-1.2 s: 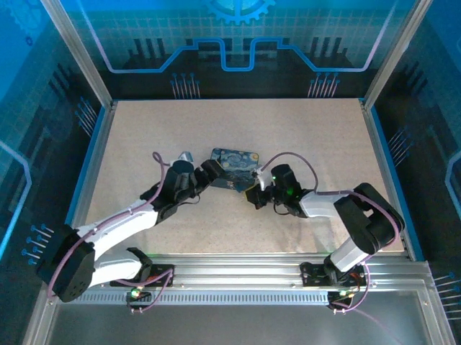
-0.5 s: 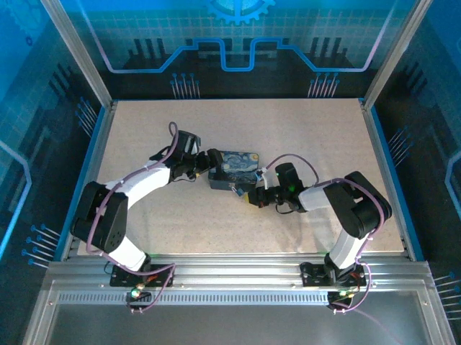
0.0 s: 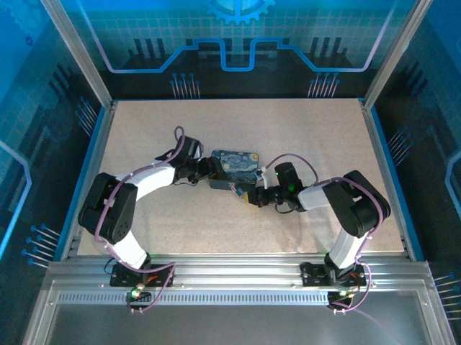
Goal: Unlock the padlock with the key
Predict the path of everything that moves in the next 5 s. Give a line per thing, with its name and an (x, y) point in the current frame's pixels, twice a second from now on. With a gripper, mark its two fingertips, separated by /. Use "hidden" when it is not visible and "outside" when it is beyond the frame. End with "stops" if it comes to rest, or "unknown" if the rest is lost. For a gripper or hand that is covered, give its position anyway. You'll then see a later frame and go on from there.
small metal key: (245, 197) (240, 199) (236, 201) (236, 198) (236, 198) (236, 198) (234, 198) (233, 198) (233, 198) (236, 196) (239, 195)
robot's left gripper: (206, 176)/(219, 169) (208, 175)/(220, 169) (209, 179)/(221, 173) (211, 183)/(223, 177) (211, 184)/(223, 178) stops
robot's right gripper: (245, 197)/(245, 197) (244, 195)/(249, 193) (246, 186)/(253, 184) (248, 180)/(255, 178) (243, 190)/(249, 187) (238, 190)/(243, 188) (238, 188)/(241, 187) (239, 188)/(240, 187) (240, 187)/(240, 187) (242, 186)/(243, 186) (245, 184)/(245, 184)

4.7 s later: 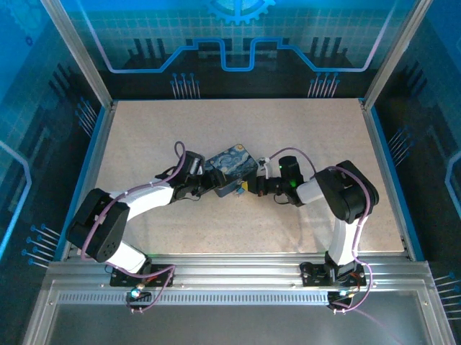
small blue padlock: (241, 190) (243, 189) (248, 193) (254, 202) (264, 224) (263, 232) stops
small metal key: (237, 196) (240, 194) (244, 199) (251, 208) (260, 231) (259, 238) (257, 236) (261, 237) stops
robot's left gripper: (210, 187)/(222, 180) (209, 188)/(223, 181) (202, 180)/(218, 171) (189, 177)/(207, 169) (187, 176)/(206, 168) (187, 177)/(206, 168) (187, 177)/(206, 169) (183, 176)/(202, 168) (159, 169)/(180, 159) (144, 169)/(169, 163) (145, 167)/(171, 164)
robot's right gripper: (243, 185)/(244, 185) (246, 183)/(246, 183) (251, 182)/(251, 182) (258, 196)/(258, 196) (267, 220)/(267, 220) (264, 225)/(264, 225) (260, 223)/(263, 223) (263, 207)/(268, 206) (282, 183)/(295, 181) (301, 175)/(326, 174) (302, 167)/(326, 166)

